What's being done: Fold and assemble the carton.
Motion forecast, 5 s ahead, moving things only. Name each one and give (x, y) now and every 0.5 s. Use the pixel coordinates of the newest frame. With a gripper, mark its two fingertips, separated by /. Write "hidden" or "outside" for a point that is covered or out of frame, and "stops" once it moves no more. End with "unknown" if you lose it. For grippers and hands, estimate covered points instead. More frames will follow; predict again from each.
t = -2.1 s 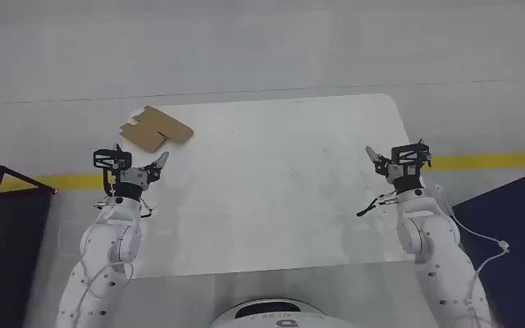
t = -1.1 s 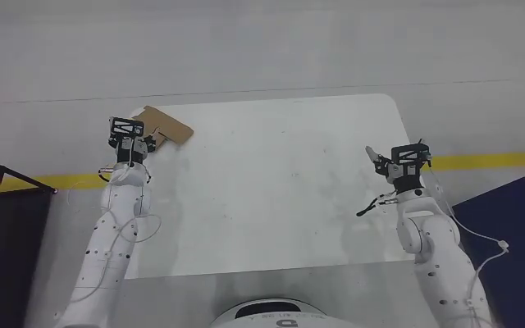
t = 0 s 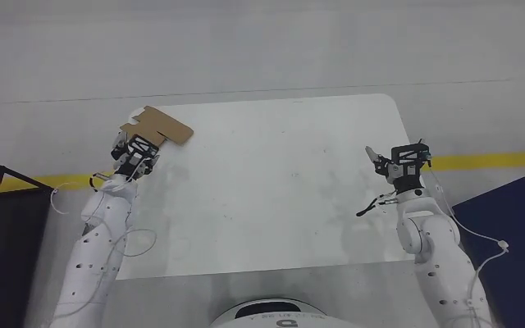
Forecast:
brown cardboard carton: (155, 129) (155, 129) (155, 129) (155, 129) (155, 129) (154, 128) (154, 126) (157, 123) (175, 117) (205, 110) (235, 102)
robot's left gripper: (117, 132)/(159, 157) (127, 128)/(163, 158) (128, 127)/(162, 156) (147, 123)/(173, 154) (152, 117)/(174, 144) (157, 116)/(175, 140) (166, 119)/(176, 134) (173, 127)/(173, 127) (172, 108)/(172, 109) (179, 109)/(179, 110) (220, 100)/(220, 101)
robot's right gripper: (364, 149)/(416, 140) (364, 149)/(416, 140) (364, 149)/(416, 140) (364, 149)/(416, 140) (364, 149)/(416, 140) (364, 149)/(416, 140) (364, 149)/(416, 140) (364, 149)/(416, 140) (364, 149)/(416, 140) (363, 149)/(416, 140) (348, 147)/(398, 135)

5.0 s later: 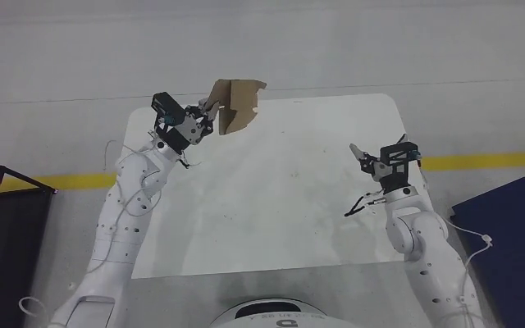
brown cardboard carton: (235, 102) (245, 98) (255, 94) (269, 96) (285, 102) (287, 111) (297, 110) (332, 102) (334, 91) (355, 55) (348, 68)
robot's left gripper: (220, 100)/(220, 101) (218, 103)/(219, 104) (240, 93)/(240, 94) (249, 94)/(249, 95) (263, 101)/(263, 102) (262, 106)/(262, 107) (260, 102)/(262, 113) (231, 106)/(241, 133) stops
robot's right gripper: (348, 147)/(398, 135) (313, 153)/(356, 131) (269, 154)/(290, 128) (288, 151)/(279, 145) (306, 135)/(277, 138) (322, 126)/(296, 123) (318, 119)/(318, 119) (365, 110)/(365, 110) (366, 94)/(366, 94) (385, 81)/(384, 81) (390, 75)/(389, 76)

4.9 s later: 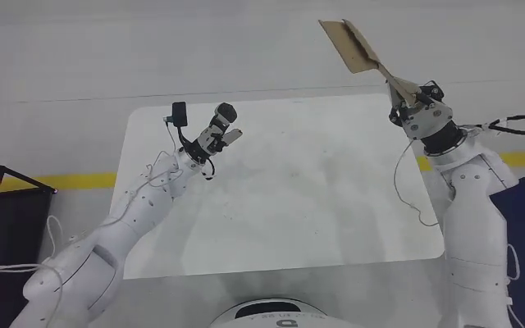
brown cardboard carton: (360, 54) (302, 122) (345, 112) (341, 103) (341, 101) (341, 94) (339, 72) (338, 64) (336, 85) (338, 85) (319, 92)
robot's left gripper: (231, 106)/(241, 133) (231, 106)/(241, 133) (231, 106)/(241, 133) (231, 106)/(241, 133) (231, 106)/(241, 133) (231, 106)/(241, 133) (231, 106)/(241, 133) (231, 106)/(241, 133) (231, 106)/(241, 133) (231, 106)/(241, 133) (269, 130)/(272, 148)
robot's right gripper: (390, 75)/(389, 76) (331, 125)/(330, 126) (333, 134)/(333, 135) (336, 128)/(336, 129) (344, 119)/(344, 120) (338, 111)/(337, 112) (371, 77)/(370, 78) (366, 79)/(366, 80) (359, 91)/(359, 91) (359, 91)/(359, 92) (330, 99)/(330, 99)

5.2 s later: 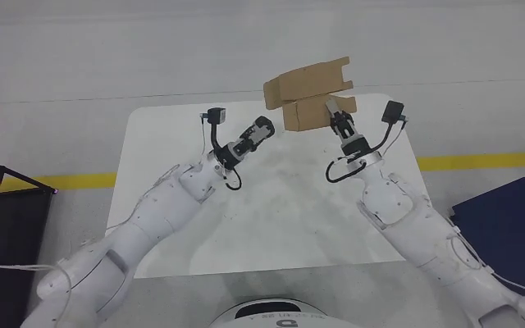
brown cardboard carton: (311, 94) (304, 98) (298, 102) (293, 104) (289, 111) (293, 136) (291, 133) (281, 116) (285, 127) (289, 140) (284, 140)
robot's left gripper: (270, 123)/(268, 130) (276, 128)/(270, 127) (285, 132)/(279, 132) (284, 128)/(284, 129) (275, 128)/(275, 128) (284, 145)/(284, 145) (280, 130)/(281, 131) (265, 115)/(265, 116) (268, 128)/(268, 128) (273, 138)/(273, 138) (272, 136)/(272, 137)
robot's right gripper: (329, 98)/(329, 99) (324, 103)/(324, 103) (317, 106)/(317, 107) (312, 110)/(312, 110) (352, 95)/(349, 106) (329, 83)/(335, 93) (296, 98)/(307, 107) (357, 84)/(345, 100) (359, 106)/(348, 116) (347, 122)/(337, 128) (330, 130)/(323, 132)

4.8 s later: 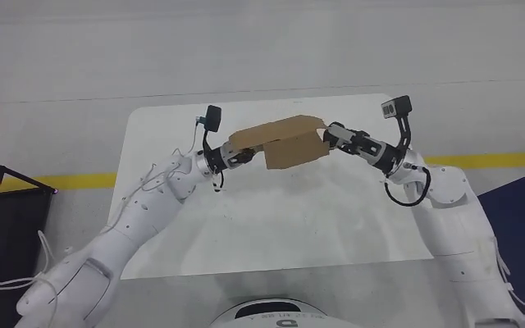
brown cardboard carton: (285, 141) (284, 139) (284, 139) (284, 138) (295, 135) (295, 124) (287, 127) (280, 133) (271, 136) (267, 135) (262, 130)
robot's left gripper: (271, 138)/(271, 138) (273, 135)/(273, 136) (273, 134)/(273, 135) (271, 133)/(271, 134) (246, 117)/(255, 141) (254, 125)/(260, 178) (269, 133)/(271, 185) (276, 134)/(276, 186) (284, 146)/(285, 164) (276, 145)/(276, 145) (276, 140)/(276, 141)
robot's right gripper: (333, 128)/(326, 130) (333, 134)/(324, 136) (325, 142)/(319, 143) (320, 141)/(320, 141) (327, 122)/(327, 122) (321, 113)/(321, 113) (315, 115)/(315, 115) (305, 120)/(304, 120) (297, 121)/(297, 121) (331, 107)/(322, 117) (356, 101)/(344, 116)

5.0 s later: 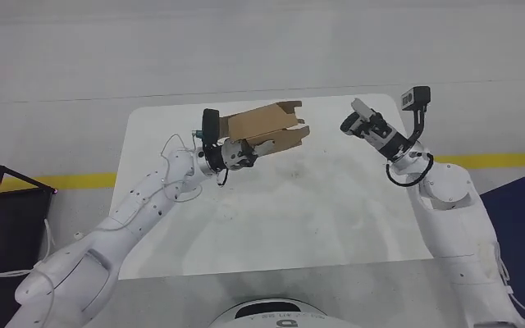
brown cardboard carton: (262, 130) (264, 130) (264, 130) (273, 150) (273, 151) (274, 154) (270, 151) (272, 152) (274, 153) (270, 150) (259, 136)
robot's left gripper: (276, 140)/(276, 141) (276, 139)/(276, 139) (276, 139)/(276, 139) (287, 163)/(287, 164) (285, 163)/(285, 163) (287, 167)/(287, 168) (284, 162)/(284, 163) (288, 166)/(288, 166) (289, 167)/(289, 168) (282, 158)/(282, 158) (278, 143)/(278, 144)
robot's right gripper: (356, 101)/(344, 116) (348, 103)/(353, 117) (345, 105)/(353, 120) (335, 98)/(349, 113) (308, 128)/(323, 129) (292, 143)/(314, 136) (306, 131)/(326, 128) (324, 133)/(343, 127) (300, 158)/(326, 140) (308, 147)/(330, 134) (315, 145)/(333, 139)

